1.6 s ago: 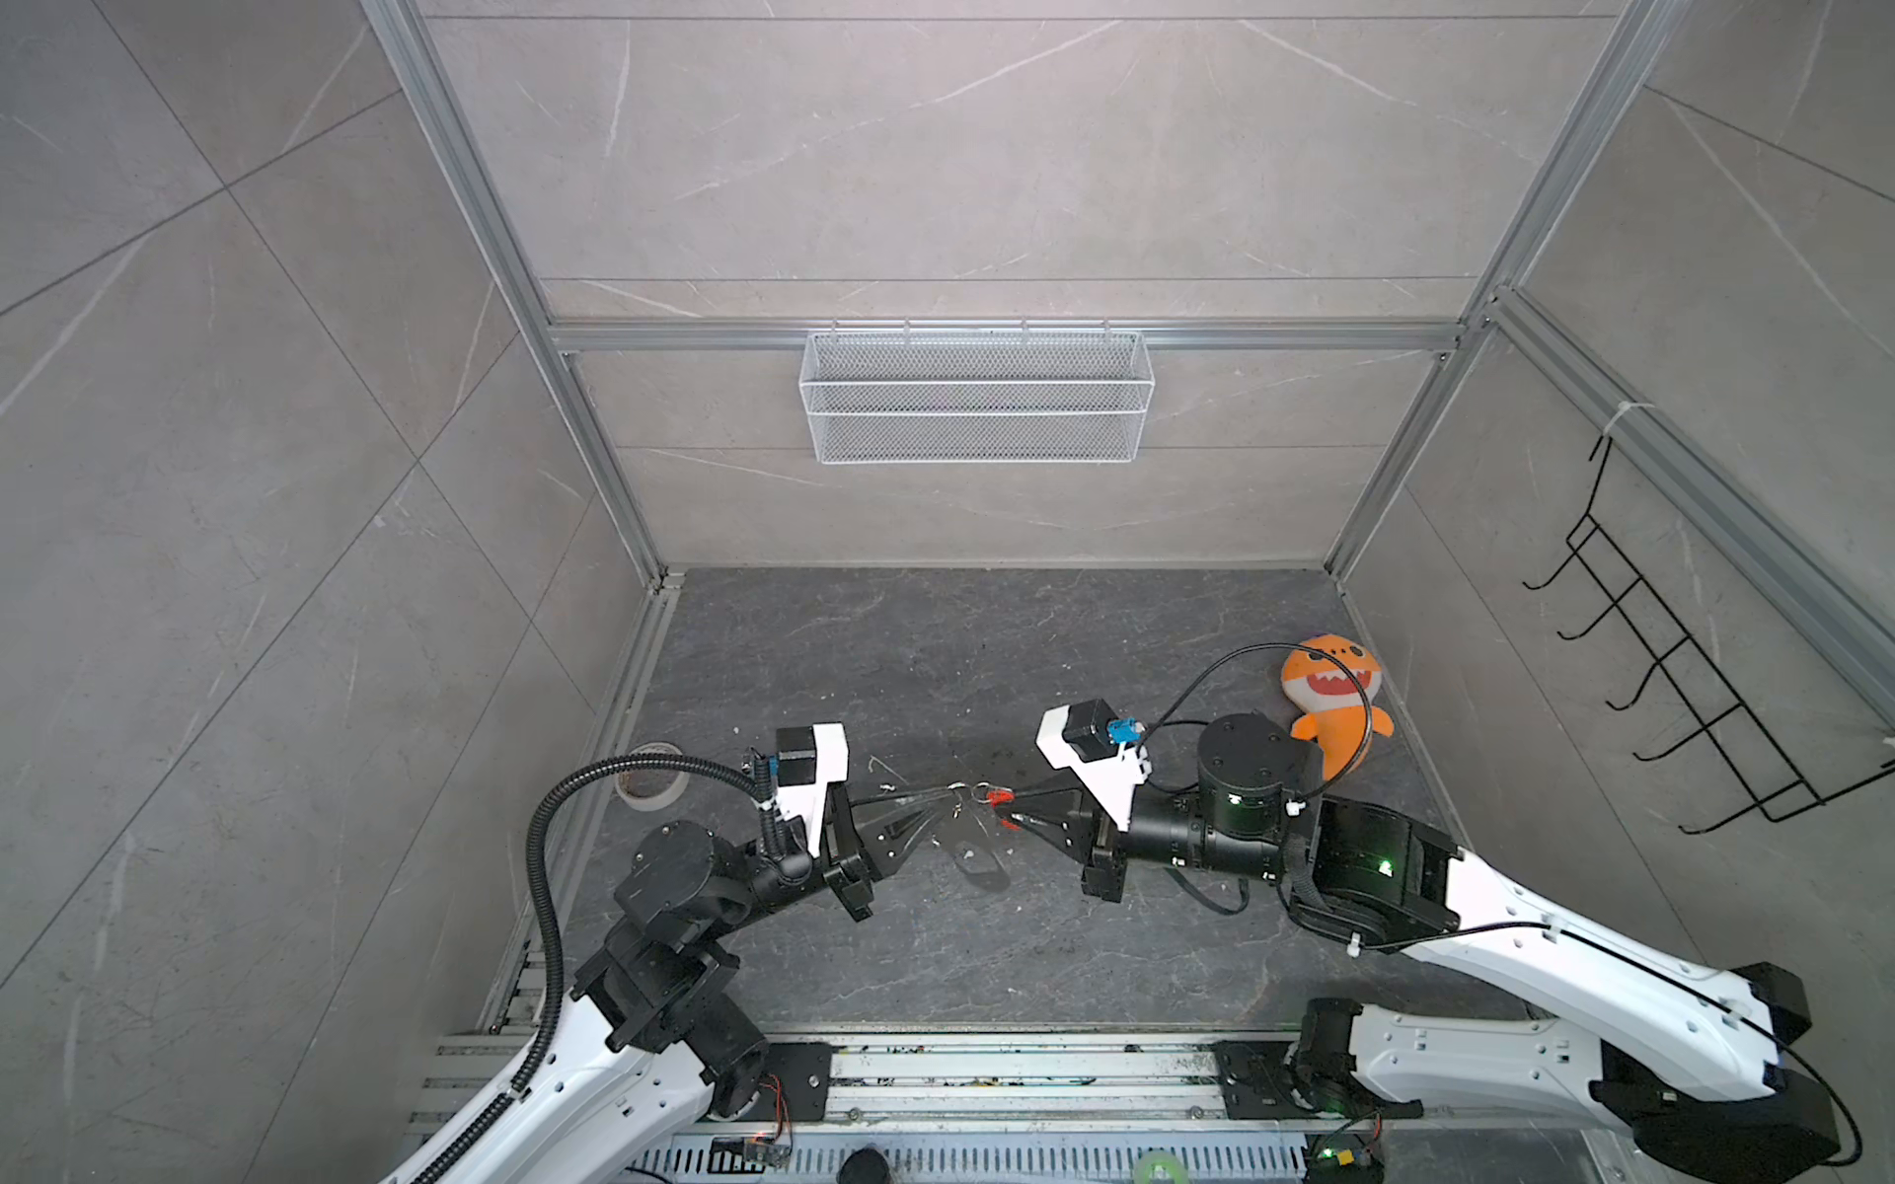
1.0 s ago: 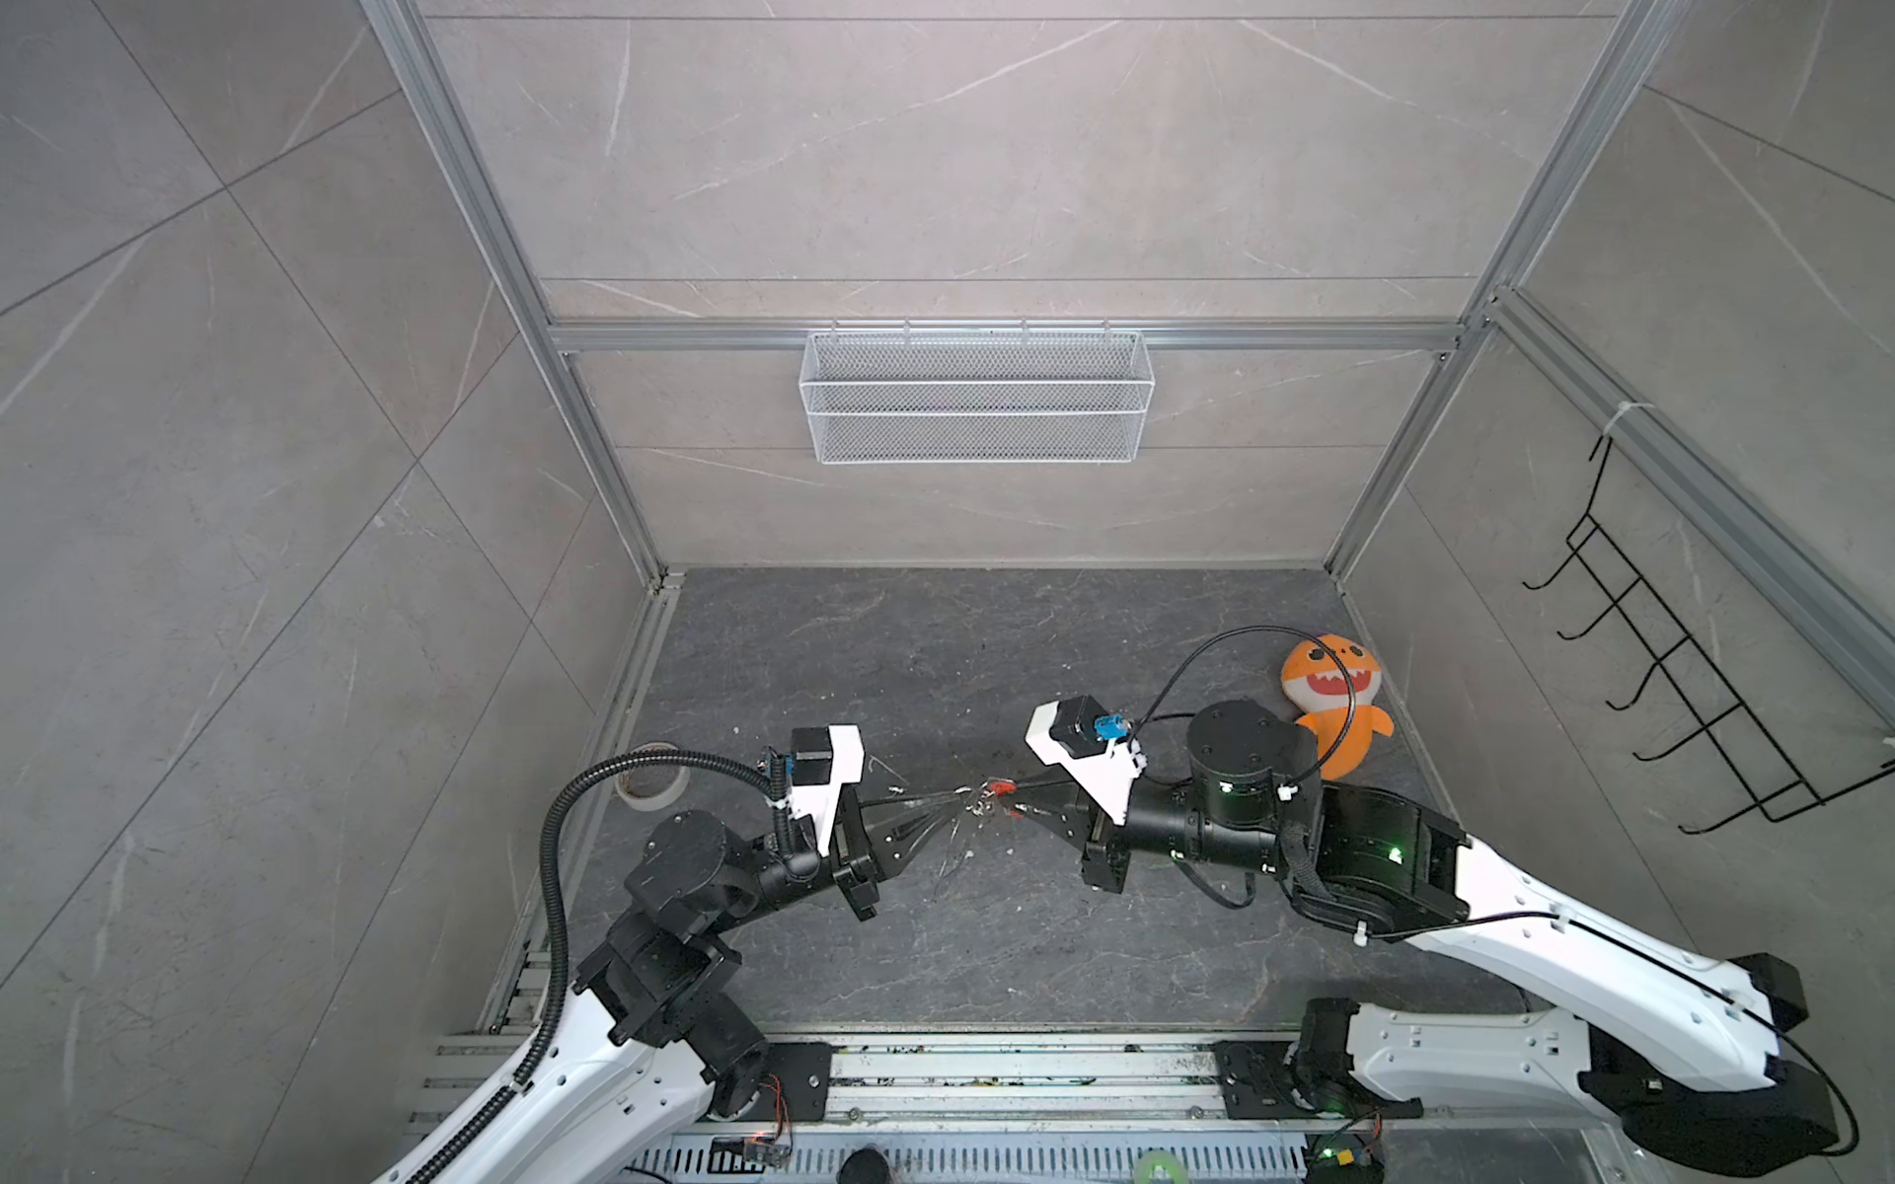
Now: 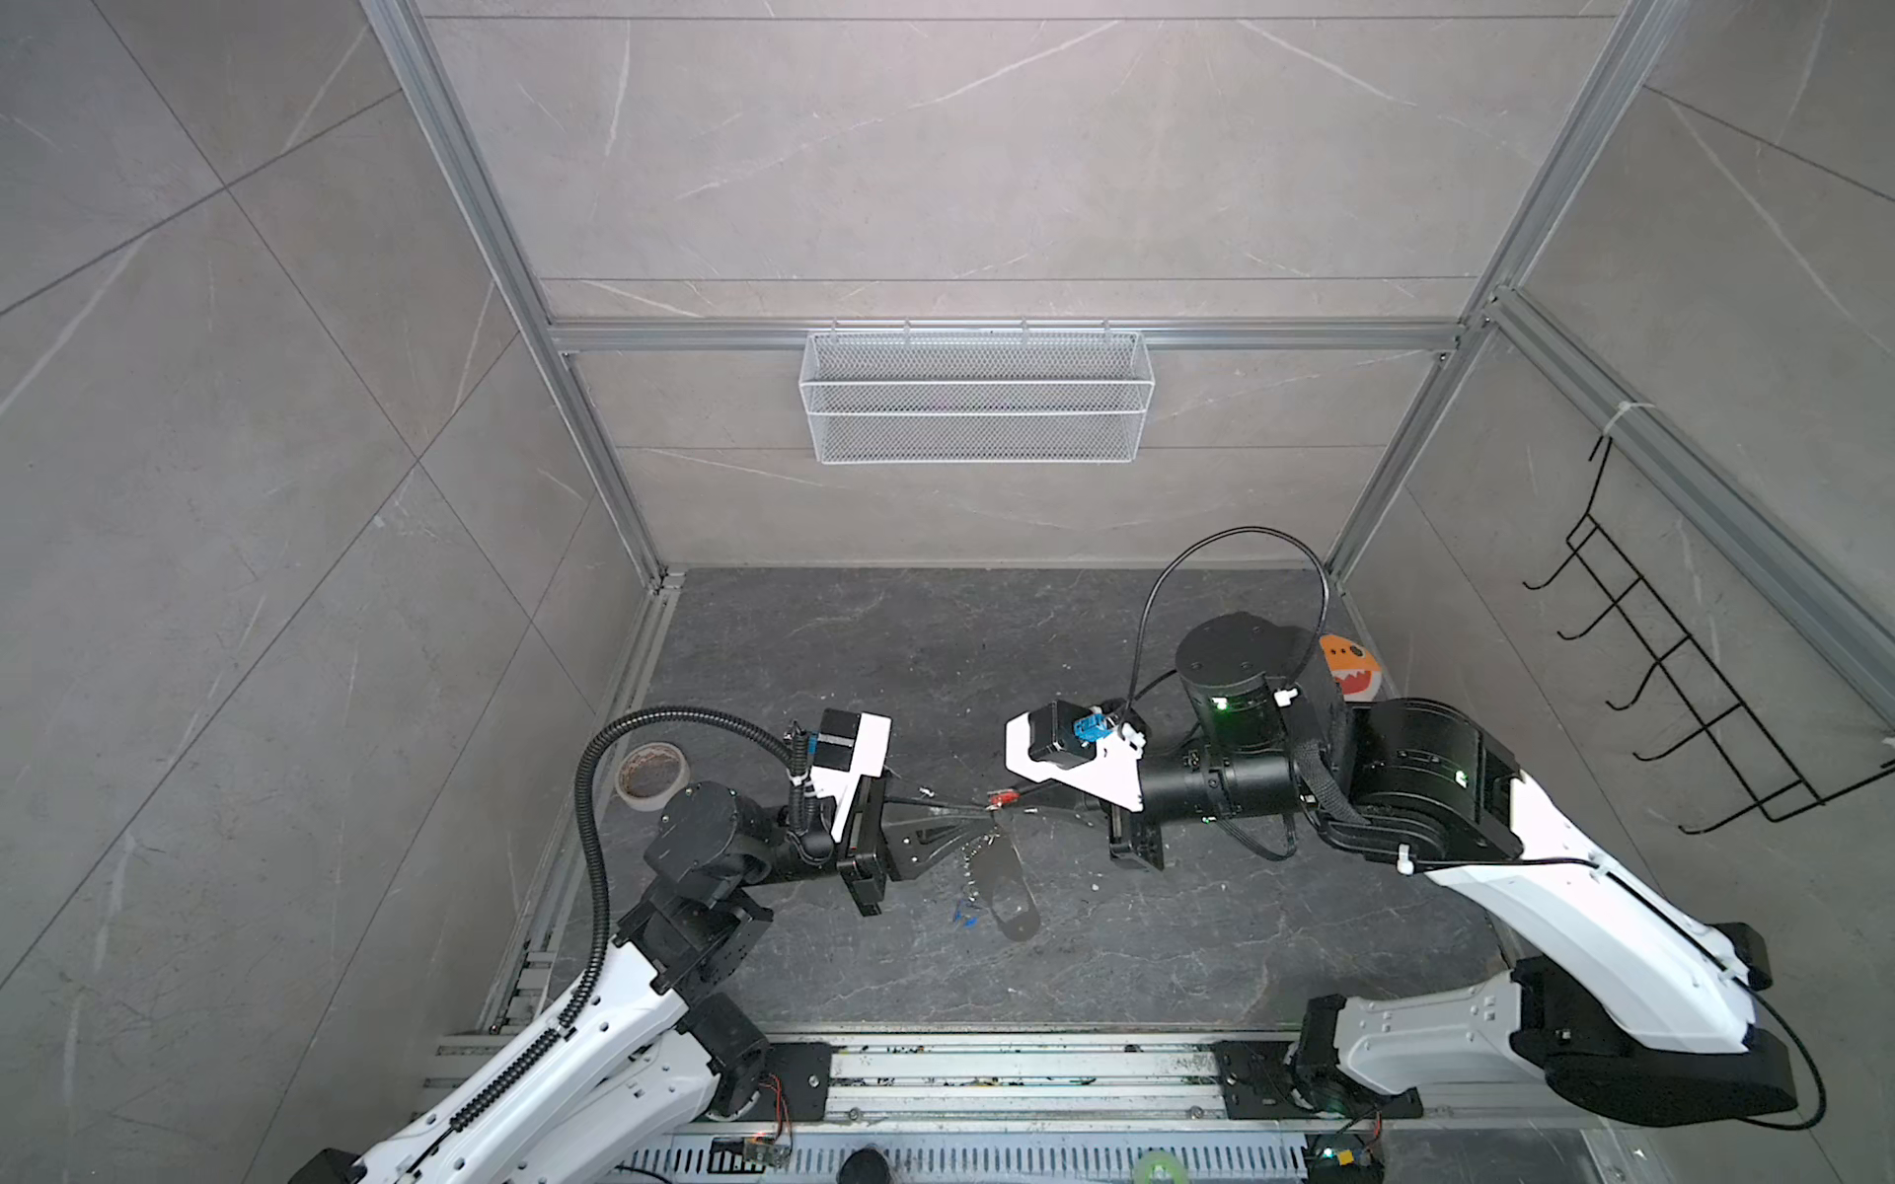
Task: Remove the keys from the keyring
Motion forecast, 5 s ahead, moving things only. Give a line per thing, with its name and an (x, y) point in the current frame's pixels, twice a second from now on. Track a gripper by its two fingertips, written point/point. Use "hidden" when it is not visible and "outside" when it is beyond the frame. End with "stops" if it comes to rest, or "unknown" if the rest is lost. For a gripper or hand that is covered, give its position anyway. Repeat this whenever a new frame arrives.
key with red tag: (1007, 796) (986, 796) (966, 796) (948, 797) (940, 804) (944, 817) (950, 818) (958, 815) (959, 814) (962, 819) (973, 824)
key with blue tag: (965, 912) hidden hidden hidden (960, 882) (945, 882) (970, 896) (1006, 914) hidden (953, 879) (960, 887)
right gripper: (1001, 796)/(1001, 805) (984, 795)/(985, 804) (967, 794)/(969, 803) (950, 796)/(953, 804) (942, 802)/(946, 812) (954, 810)/(960, 824) (973, 809)/(975, 833) (994, 806)/(992, 842) (986, 817)/(986, 858) (986, 826)/(986, 849) (993, 830)/(993, 846)

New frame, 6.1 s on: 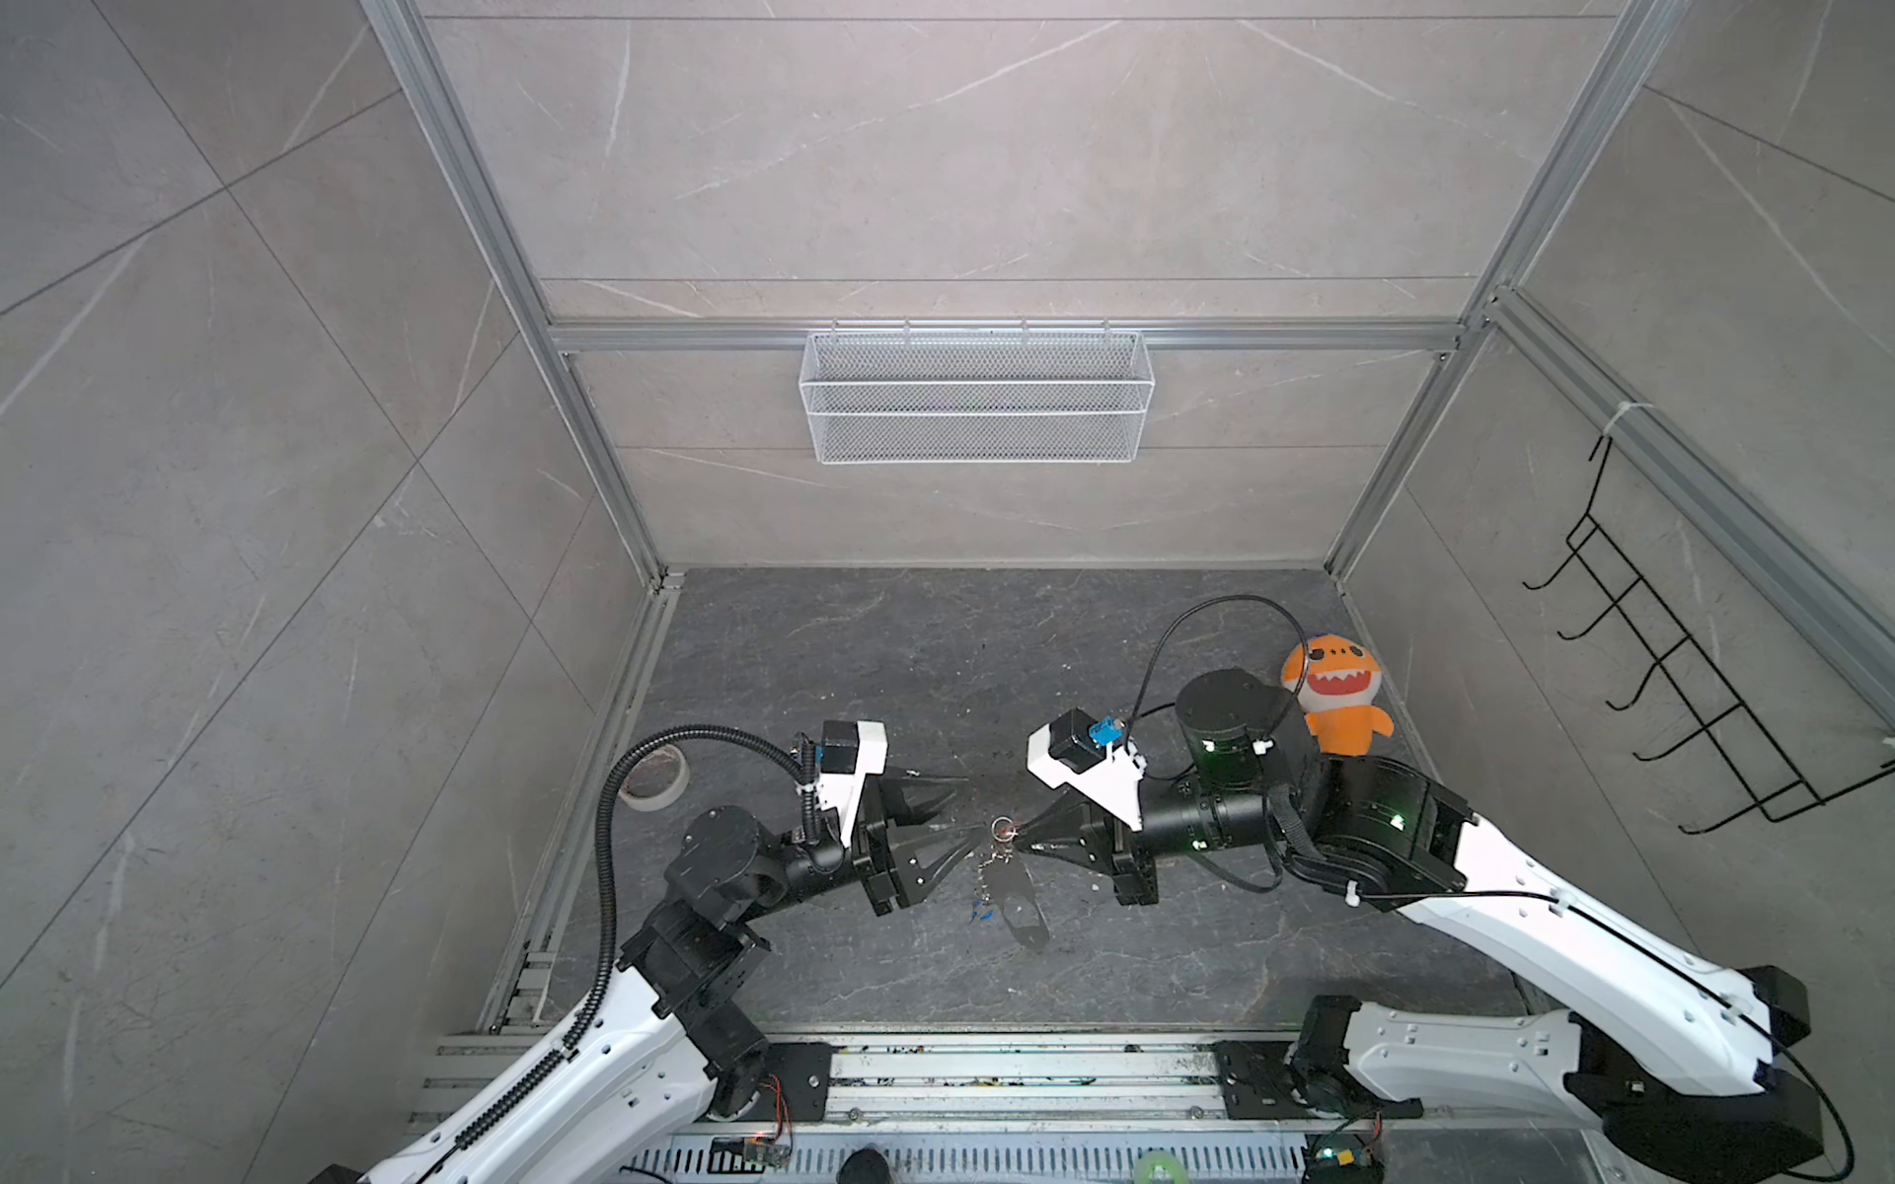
metal keyring plate: (1016, 897) (1017, 895) (1019, 894) (1039, 871) (1035, 878) (1023, 884) (1040, 871) (1030, 873) (1008, 857) stops
key with red tag: (1001, 835) (1004, 833) (1007, 832) (1017, 808) stops
key with blue tag: (980, 909) (987, 900) (995, 891) hidden (1010, 909) (971, 909) (1016, 867) hidden hidden hidden hidden
left gripper: (971, 781)/(977, 844) (977, 792)/(983, 847) (983, 802)/(989, 850) (989, 806)/(1003, 850) (994, 790)/(1004, 837) (1005, 808)/(1012, 835) (1012, 816)/(1015, 828) (1007, 812)/(1010, 821) (966, 783)/(969, 796) (975, 780)/(990, 809) (994, 785)/(1006, 821)
right gripper: (1013, 835)/(1013, 844) (1014, 833)/(1014, 842) (1016, 832)/(1016, 841) (1029, 811)/(1029, 820) stops

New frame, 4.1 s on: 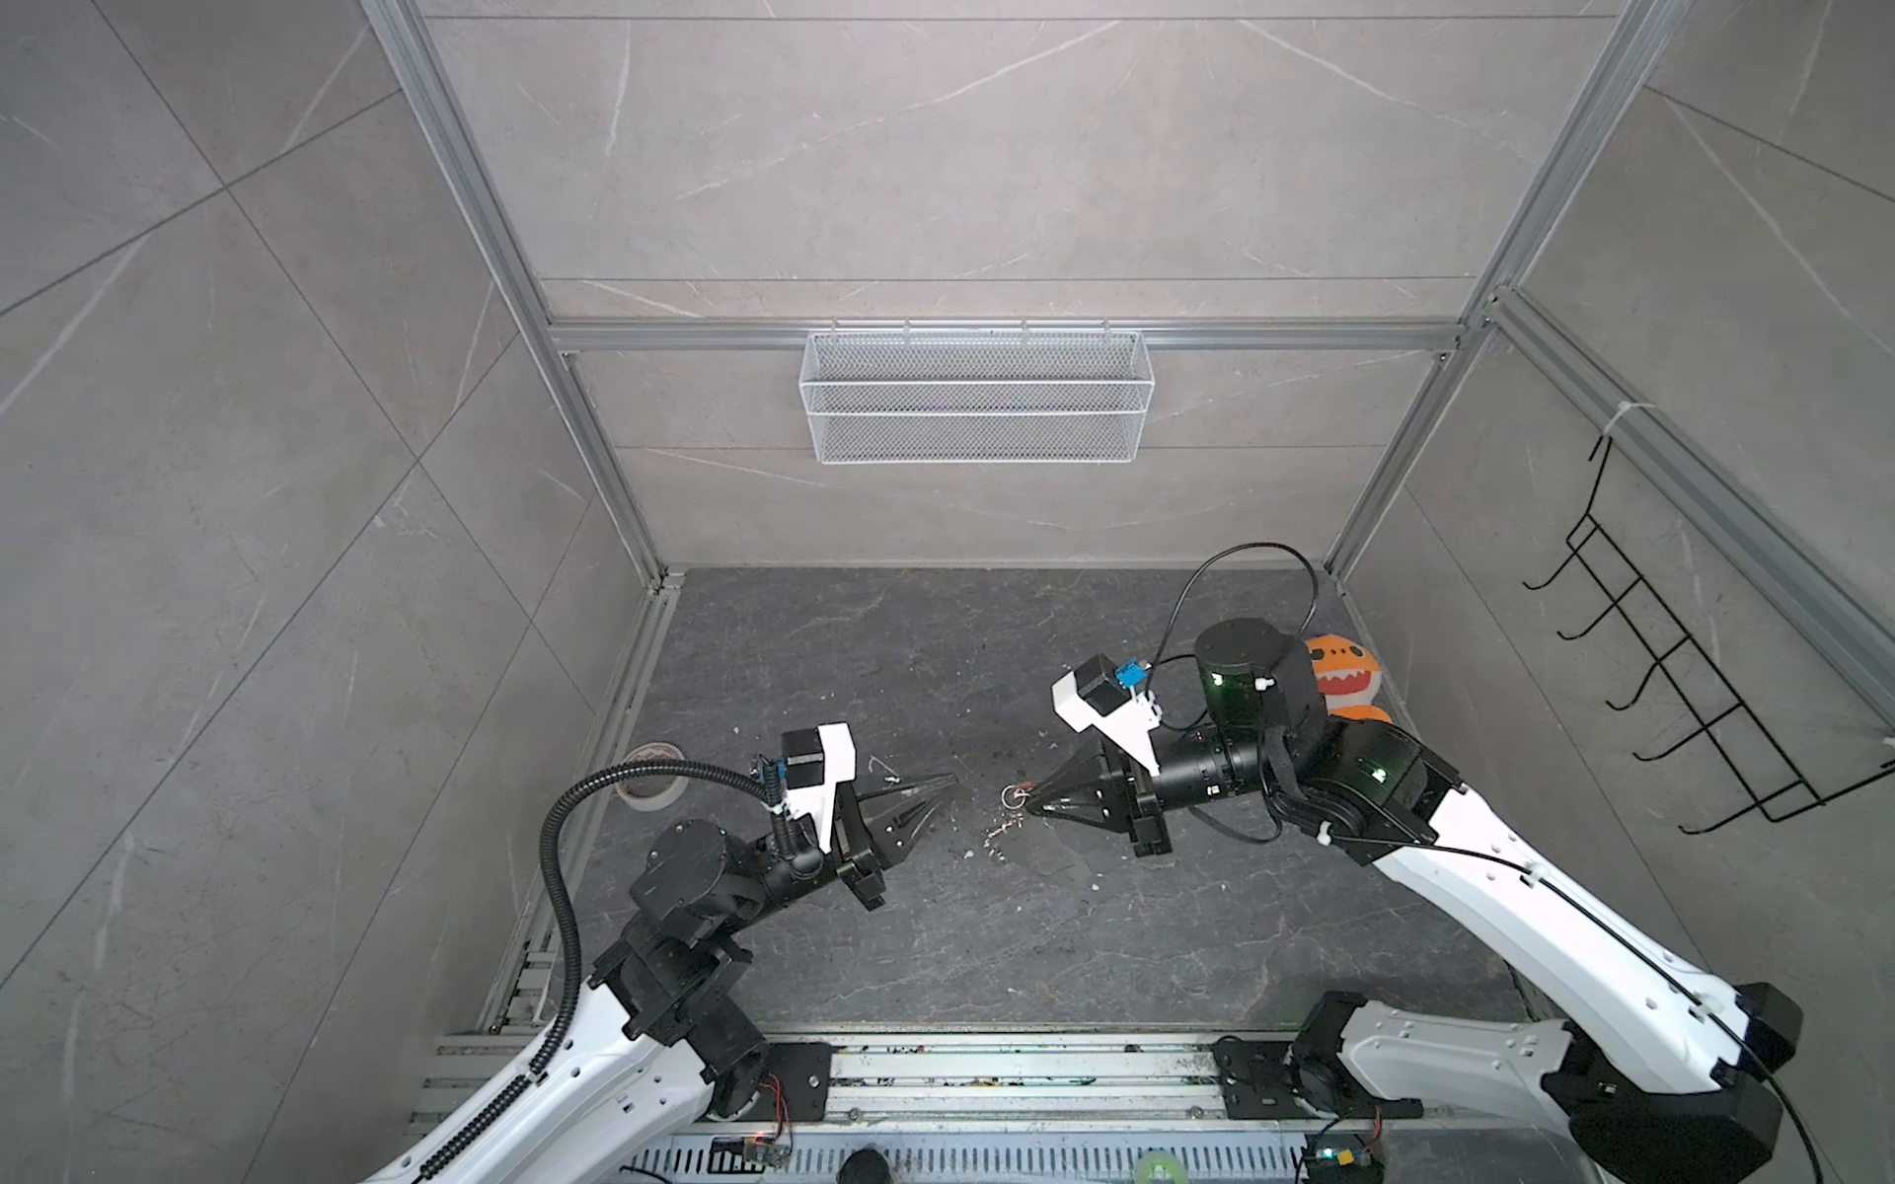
metal keyring plate: (1004, 852) (1022, 855) (1015, 866) (1018, 867) (1026, 864) (1030, 855) (1016, 823) (1027, 805) (1033, 823) stops
key with blue tag: hidden hidden (1001, 882) (985, 884) (969, 889) (978, 859) (987, 817) hidden (1022, 864) hidden (1004, 770)
left gripper: (956, 776)/(959, 790) (980, 781)/(998, 814) (997, 786)/(1008, 822) (1007, 789)/(1014, 822) (1012, 799)/(1017, 820) (1007, 806)/(1010, 815) (987, 793)/(988, 802) (981, 786)/(983, 794) (949, 765)/(971, 791) (979, 771)/(996, 804) (1008, 779)/(1019, 809)
right gripper: (1024, 799)/(1024, 808) (1027, 799)/(1027, 808) (1027, 803)/(1027, 812) (1026, 807)/(1026, 818) (1023, 809)/(1023, 820) (1022, 802)/(1022, 811) (1022, 780)/(1022, 789) (1019, 761)/(1019, 770) (1028, 770)/(1028, 778) (1026, 784)/(1026, 795) (1026, 789)/(1026, 800)

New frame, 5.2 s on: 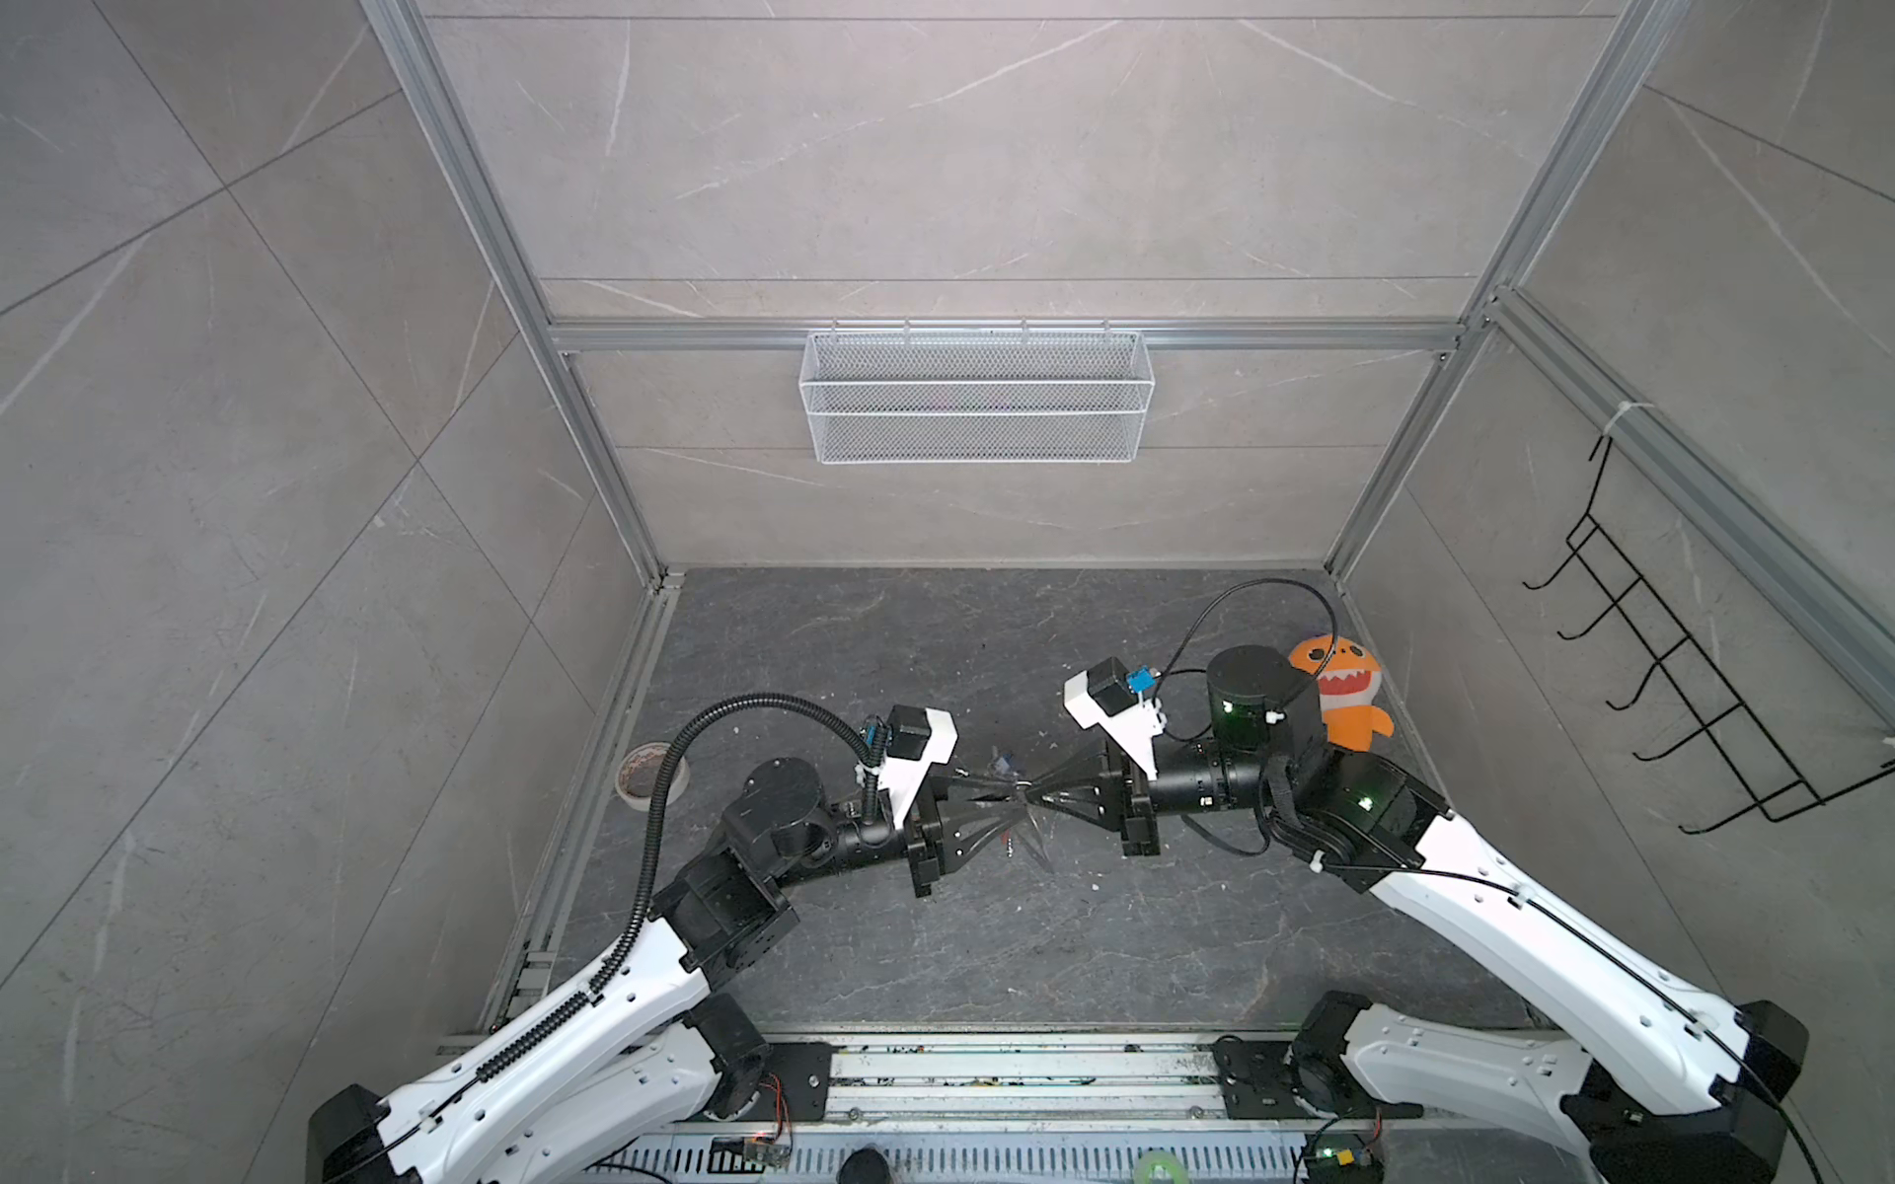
metal keyring plate: (1022, 814) (1018, 830) (1023, 841) (1026, 862) (1020, 893) (1015, 919) (1013, 929) (1020, 889) (1010, 866) (1013, 838) (1001, 837)
key with red tag: (998, 814) (999, 819) (1001, 820) (995, 838) (989, 864) (984, 888) (990, 903) (1006, 924) (1022, 916) stops
key with blue tag: (1004, 770) (991, 826) (1002, 887) (1019, 914) (1012, 927) (1008, 944) (1016, 974) hidden (986, 912) hidden hidden
left gripper: (1016, 781)/(1024, 808) (1016, 778)/(1021, 795) (1021, 771)/(1024, 780) (1027, 791)/(1029, 800) (1025, 822)/(1026, 831) (1024, 847)/(1024, 856) (1022, 847)/(1022, 858) (1009, 838)/(1016, 858) (983, 809)/(1001, 845) (971, 786)/(1001, 826) (964, 783)/(1002, 828)
right gripper: (1027, 787)/(1027, 799) (1042, 777)/(1037, 798) (1060, 770)/(1051, 799) (1055, 791)/(1049, 817) (1041, 817)/(1039, 835) (1029, 838)/(1029, 850) (1024, 840)/(1024, 852) (1020, 831)/(1020, 840) (1020, 804)/(1020, 813) (1018, 782)/(1018, 791) (1001, 781)/(1001, 789)

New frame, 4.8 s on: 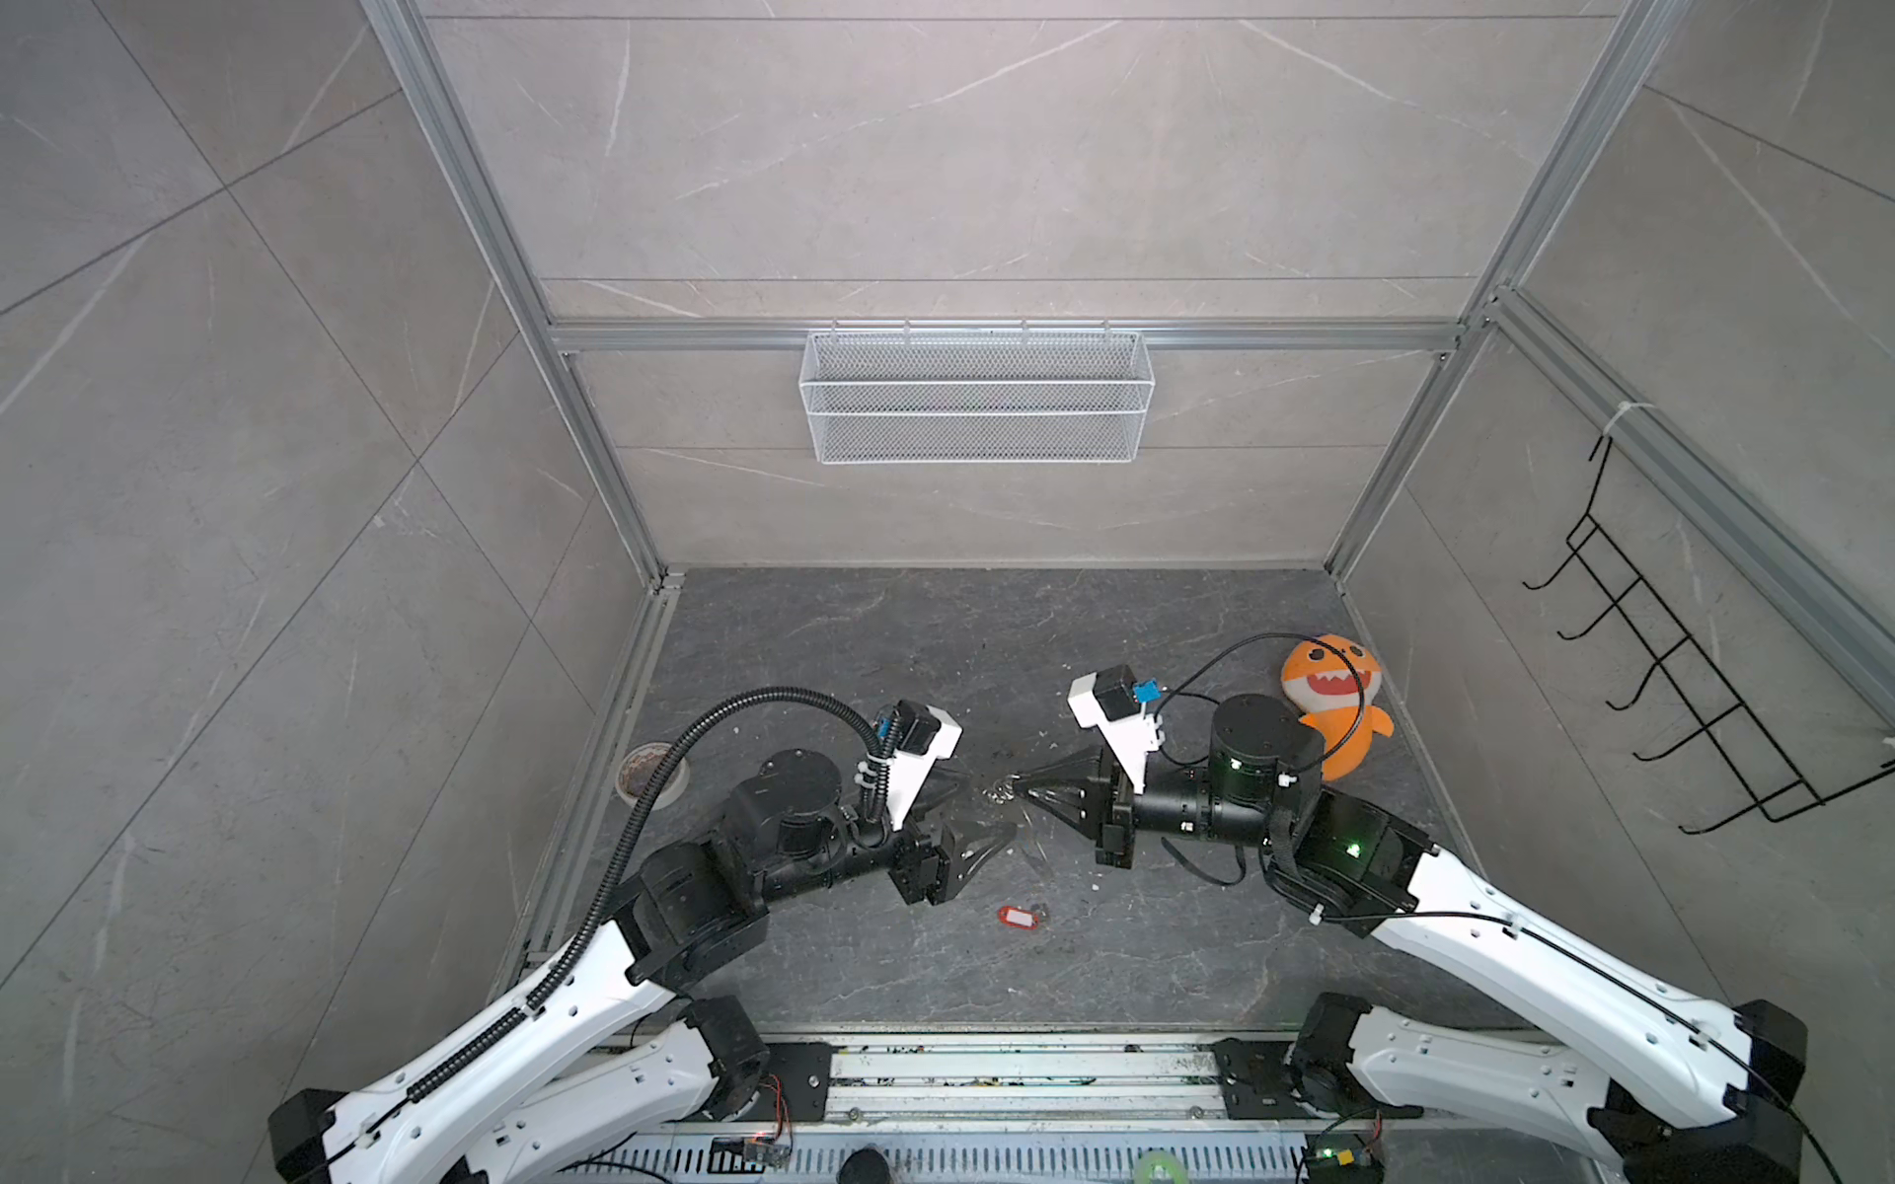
metal keyring plate: (1022, 835) (969, 840) (970, 841) (967, 844) (948, 831) (939, 820) (939, 818) (939, 817) (935, 815) (941, 836) (1029, 884)
key with blue tag: hidden hidden (971, 894) hidden hidden (959, 844) (999, 837) (1010, 845) (1007, 844) (1010, 844) hidden
left gripper: (980, 787)/(1016, 826) (941, 777)/(982, 831) (965, 790)/(977, 810) (966, 790)/(971, 799) (939, 774)/(943, 783) (927, 758)/(930, 767) (927, 756)/(930, 765) (927, 755)/(930, 764) (920, 753)/(923, 762) (888, 753)/(920, 765) (883, 767)/(921, 783)
right gripper: (1013, 778)/(1013, 787) (984, 784)/(984, 793) (975, 784)/(975, 793) (980, 789)/(978, 801) (1007, 813)/(995, 837) (1019, 820)/(1001, 855) (1010, 816)/(994, 845) (1001, 818)/(992, 835) (996, 820)/(992, 830) (998, 831)/(995, 840) (1001, 842)/(1001, 851)

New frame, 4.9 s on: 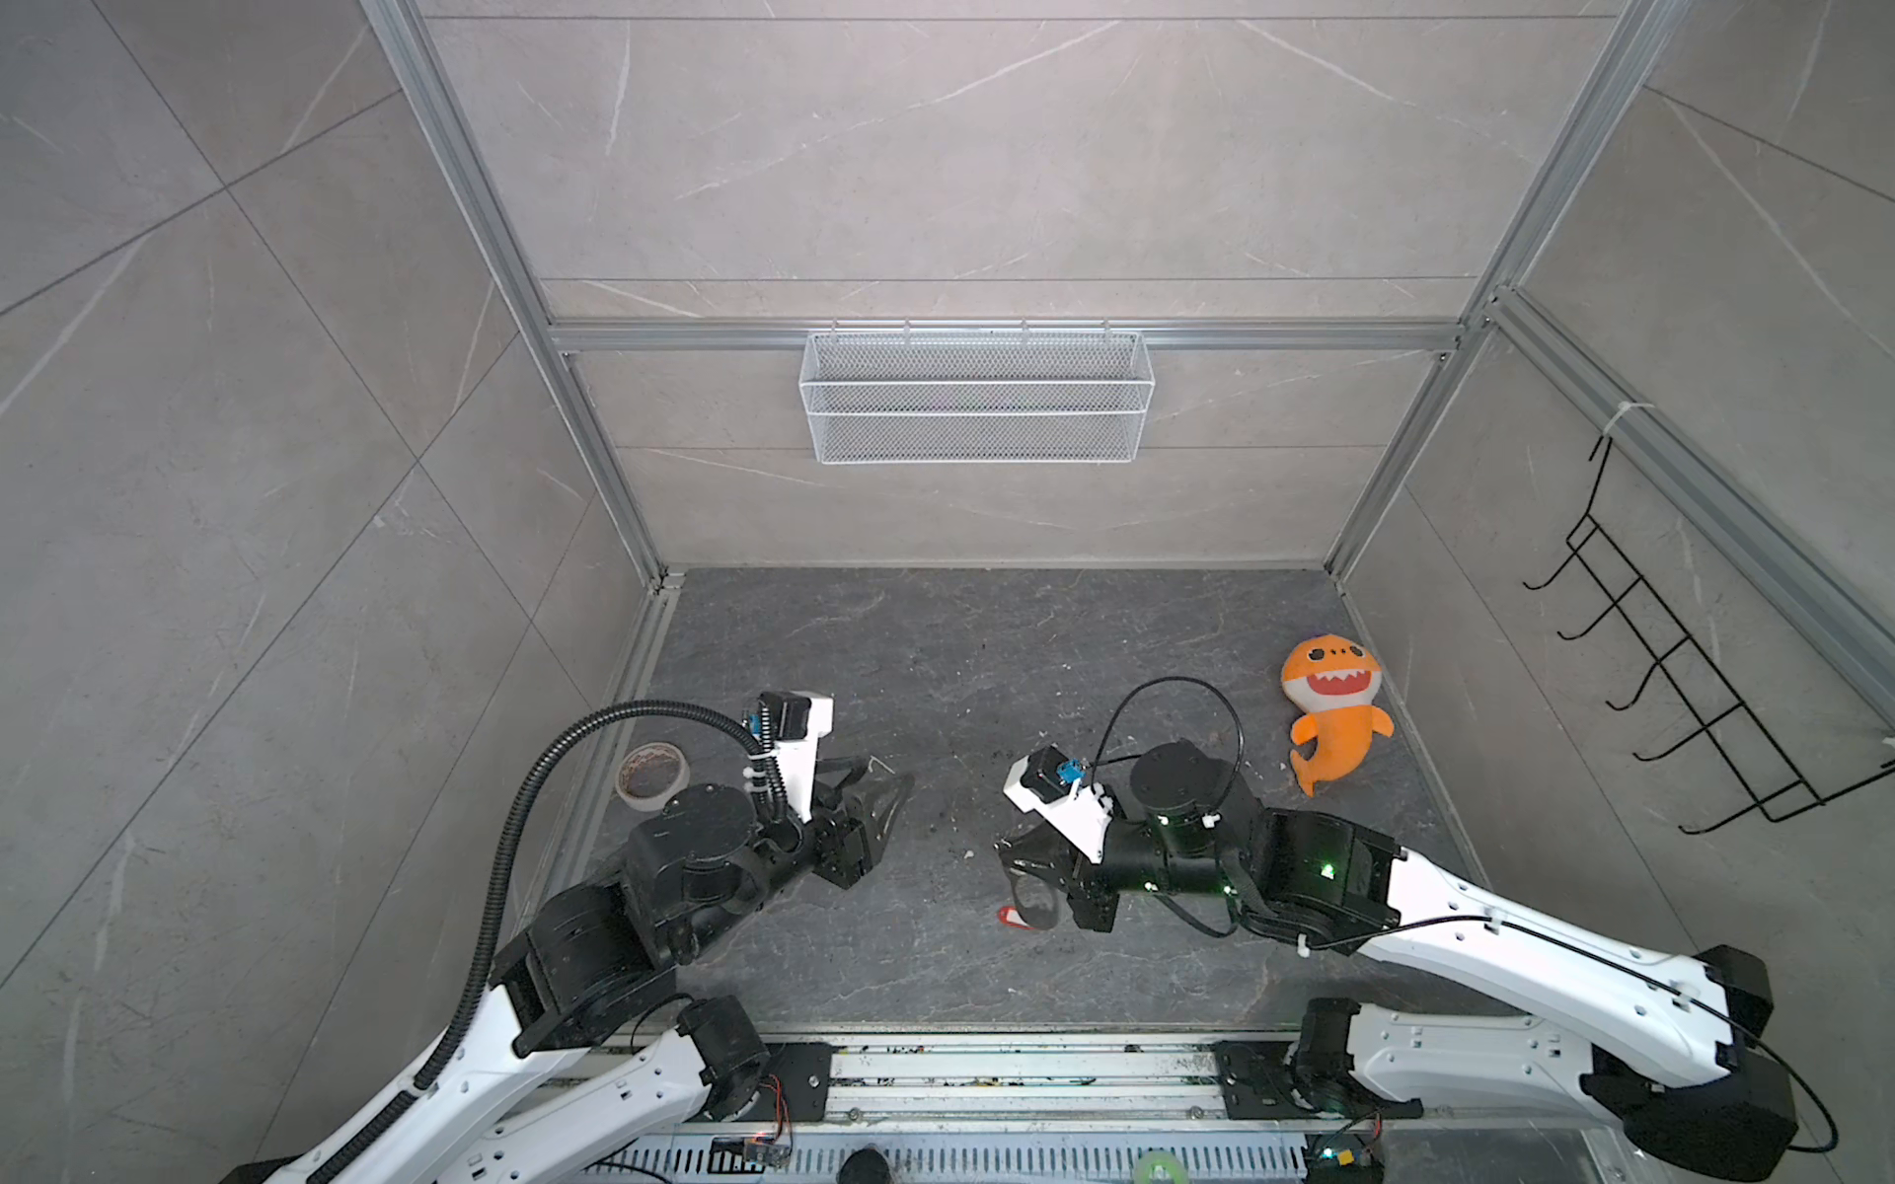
left gripper: (871, 761)/(912, 776) (966, 805)/(981, 833) (1010, 828)/(1014, 852) (1010, 832)/(1015, 854) (1019, 838)/(1021, 864) (1013, 820)/(1010, 844) (1019, 826)/(1016, 841) (1024, 832)/(1022, 844) (1023, 837)/(1021, 849) (1009, 820)/(1014, 848) (1008, 817)/(1012, 842)

